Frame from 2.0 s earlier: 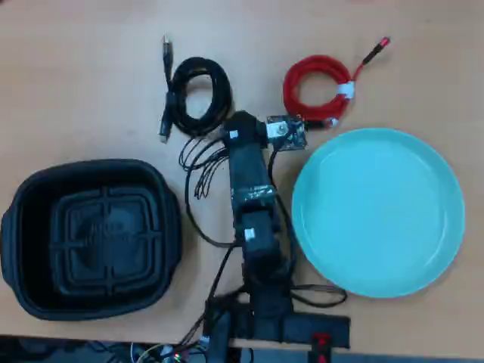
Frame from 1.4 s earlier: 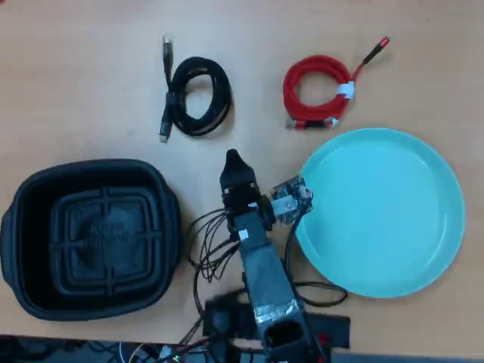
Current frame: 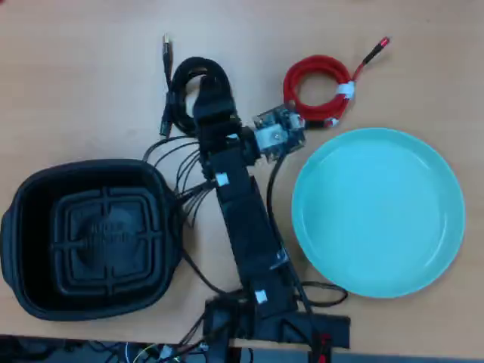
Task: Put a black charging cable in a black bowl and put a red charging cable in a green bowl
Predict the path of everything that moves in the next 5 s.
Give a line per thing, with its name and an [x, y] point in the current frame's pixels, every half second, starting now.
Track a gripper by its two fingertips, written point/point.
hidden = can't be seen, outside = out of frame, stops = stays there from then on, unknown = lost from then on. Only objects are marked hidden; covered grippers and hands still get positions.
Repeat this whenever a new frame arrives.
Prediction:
black coiled charging cable: [196, 95] [196, 95] [196, 95] [198, 97] [197, 96] [197, 96] [197, 96] [190, 100] [183, 109] [175, 122] [166, 132]
black robot gripper: [207, 77]/[209, 86] [178, 96]/[186, 113] [194, 96]/[205, 127] [214, 103]/[222, 137] [200, 100]/[212, 138] [200, 94]/[210, 138] [188, 102]/[203, 140] [193, 116]/[201, 136] [191, 129]/[196, 142] [184, 142]/[189, 153] [177, 152]/[183, 163]

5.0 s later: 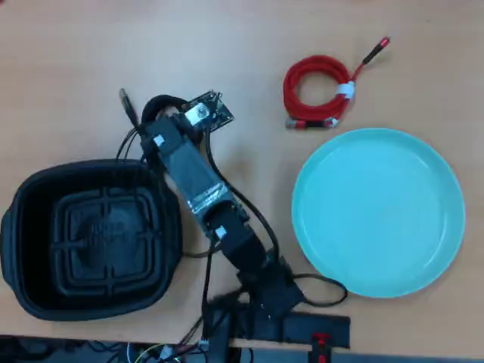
black coiled charging cable: [166, 132] [154, 125] [110, 128] [105, 129] [101, 128] [97, 126] [89, 143] [119, 149] [157, 130] [177, 129] [184, 149]
black square bowl: [92, 239] [92, 239] [92, 243] [91, 244] [91, 245] [91, 245] [89, 257] [89, 275] stops
black robot gripper: [177, 152]/[183, 163] [167, 139]/[174, 150] [133, 142]/[141, 151] [129, 142]/[137, 151] [125, 140]/[134, 150] [121, 139]/[130, 149] [113, 154]/[123, 163] [141, 164]/[149, 173] [169, 148]/[176, 158] [186, 149]/[192, 160] [197, 171]/[203, 181]

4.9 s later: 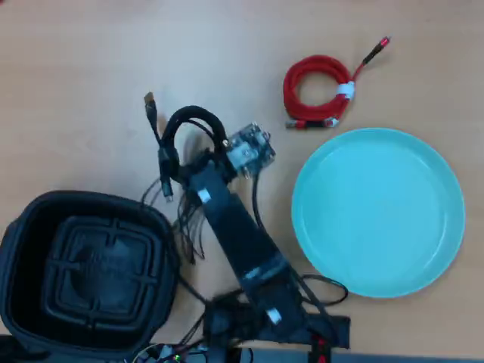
black coiled charging cable: [191, 145] [159, 166] [106, 226] [82, 261] [99, 263] [118, 257] stops
black robot gripper: [202, 165]/[207, 176] [177, 194]/[184, 201] [137, 238]/[147, 241] [117, 266]/[129, 268] [106, 275]/[123, 275] [102, 258]/[121, 260] [131, 194]/[146, 205] [174, 119]/[182, 133] [191, 78]/[200, 100] [237, 93]/[241, 120] [286, 107]/[284, 136]

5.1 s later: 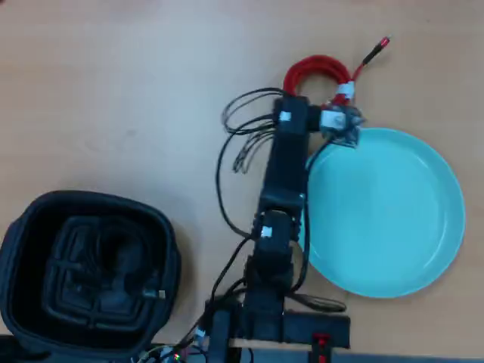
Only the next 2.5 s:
black robot gripper: [296, 110]/[292, 138] [309, 109]/[304, 136] [298, 100]/[294, 130] [304, 97]/[299, 128] [310, 95]/[304, 127] [314, 93]/[306, 126]

